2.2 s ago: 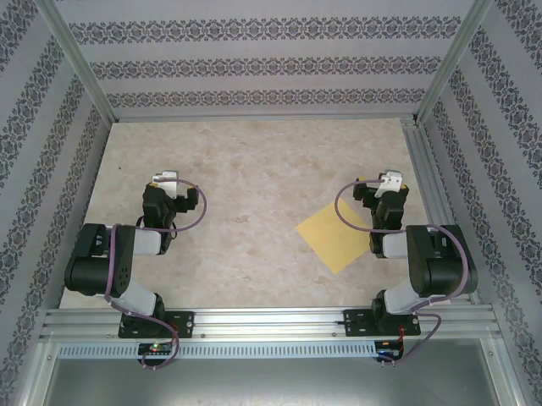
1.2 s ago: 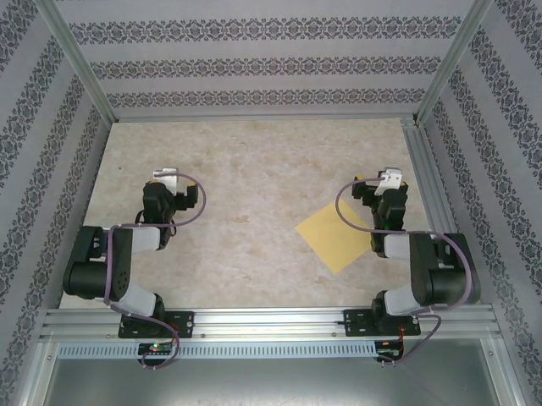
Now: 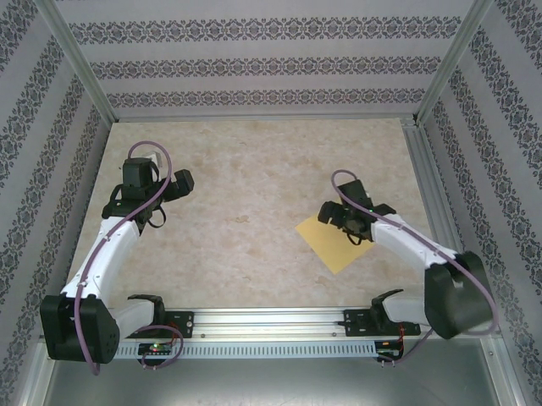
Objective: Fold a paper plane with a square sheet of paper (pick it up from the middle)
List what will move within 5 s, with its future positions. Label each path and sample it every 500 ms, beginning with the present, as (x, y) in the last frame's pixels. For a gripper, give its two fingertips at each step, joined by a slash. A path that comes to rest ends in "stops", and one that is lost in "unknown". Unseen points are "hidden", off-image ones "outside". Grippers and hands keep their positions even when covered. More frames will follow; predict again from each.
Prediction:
yellow paper sheet: (337, 235) (321, 228) (304, 221) (295, 217) (295, 217) (295, 217) (284, 214) (265, 210) (255, 214) (257, 221) (258, 222)
robot's left gripper: (159, 188)/(187, 179) (163, 190)/(190, 180) (163, 191)/(190, 181) (165, 196)/(191, 185) (165, 198)/(192, 186) (166, 198)/(192, 187) (166, 199)/(192, 187) (177, 200)/(199, 190) (215, 214)/(229, 208) (239, 222)/(246, 220) (242, 220)/(246, 219)
robot's right gripper: (325, 215)/(351, 226) (301, 231)/(327, 241) (264, 209)/(287, 221) (280, 208)/(309, 210) (280, 215)/(308, 212) (281, 219)/(308, 216) (282, 218)/(304, 216) (265, 213)/(270, 213) (252, 214)/(257, 216) (258, 222)/(264, 224) (259, 222)/(265, 225)

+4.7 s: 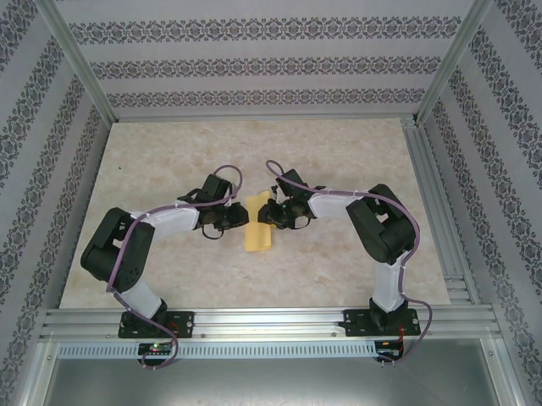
robot's right gripper: (259, 222)/(264, 225) (260, 222)/(265, 224) (259, 222)/(266, 225) (260, 222)/(266, 225) (260, 222)/(266, 225) (260, 221)/(266, 225) (260, 222)/(266, 225) (260, 222)/(266, 225) (258, 220)/(266, 225) (270, 207)/(281, 212) (258, 222)/(262, 224)

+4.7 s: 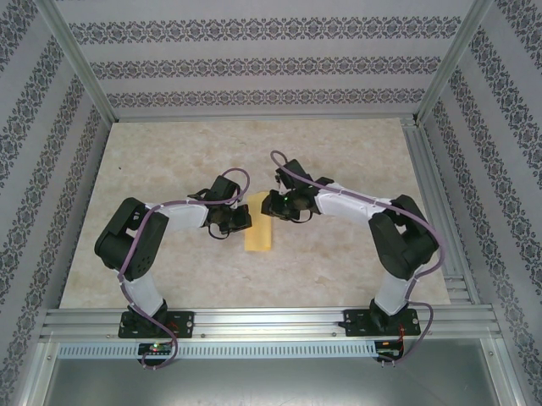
robot's right gripper: (264, 213)/(269, 215) (259, 223)/(263, 224) (264, 225)/(268, 226) (265, 242)/(269, 243) (267, 243)/(271, 244) (269, 231)/(273, 232) (263, 210)/(265, 211) (267, 208)/(269, 209) (267, 202)/(268, 203) (265, 194)/(267, 195) (268, 193)/(271, 194)

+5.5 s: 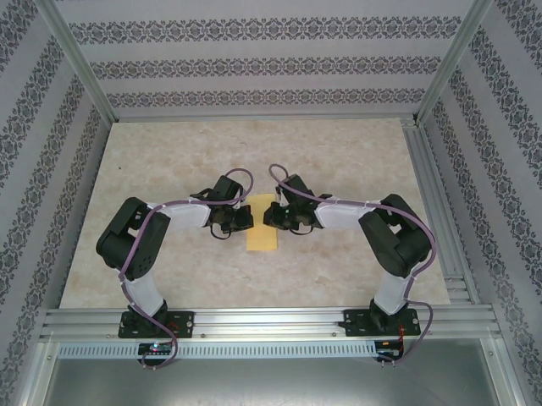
yellow paper sheet: (262, 222) (262, 222) (259, 223) (250, 228) (247, 233) (248, 234) (247, 234) (247, 233) stops
robot's left gripper: (251, 226)/(251, 226) (251, 226)/(251, 226) (252, 227)/(252, 227) (249, 219)/(251, 219) (258, 220)/(258, 220) (262, 218)/(262, 218) (259, 219)/(259, 219) (258, 217)/(258, 217) (258, 212)/(258, 211) stops
robot's right gripper: (265, 221)/(267, 222) (267, 233)/(269, 234) (271, 242)/(273, 243) (256, 250)/(258, 250) (257, 251)/(260, 252) (259, 247)/(262, 248) (254, 245)/(256, 246) (255, 246)/(257, 247) (257, 250)/(259, 250) (256, 225)/(258, 226) (252, 215)/(255, 215)

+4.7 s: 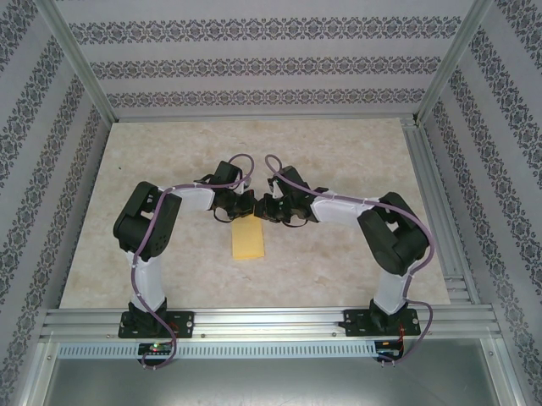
robot's right gripper: (254, 215)/(257, 216) (252, 215)/(254, 216) (256, 227)/(259, 228) (253, 230)/(256, 231) (254, 244)/(256, 245) (256, 239)/(259, 240) (251, 227)/(254, 228) (255, 237)/(258, 238) (257, 252)/(260, 253) stops

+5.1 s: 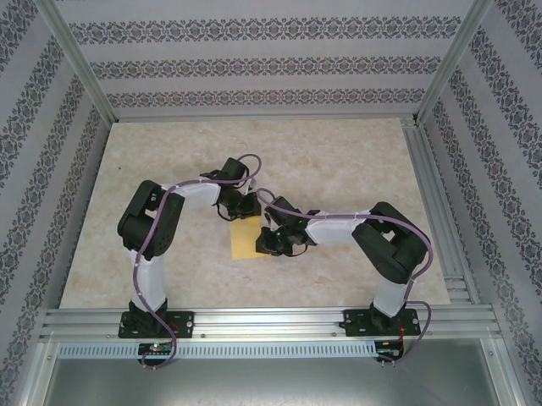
robot's left gripper: (257, 215)/(259, 215) (255, 205)/(257, 205) (251, 196)/(254, 195) (224, 185)/(236, 181) (205, 223)/(222, 214) (213, 239)/(232, 229) (225, 251)/(245, 241) (234, 255)/(250, 246) (239, 252)/(244, 249) (239, 252)/(242, 250) (243, 245)/(249, 242)
robot's right gripper: (258, 253)/(260, 254) (258, 253)/(260, 254) (257, 254)/(260, 254) (250, 243)/(259, 244) (246, 214)/(255, 214) (249, 218)/(257, 219) (249, 217)/(257, 218) (249, 217)/(257, 218) (249, 217)/(257, 219) (252, 231)/(258, 232) (254, 236)/(258, 237)

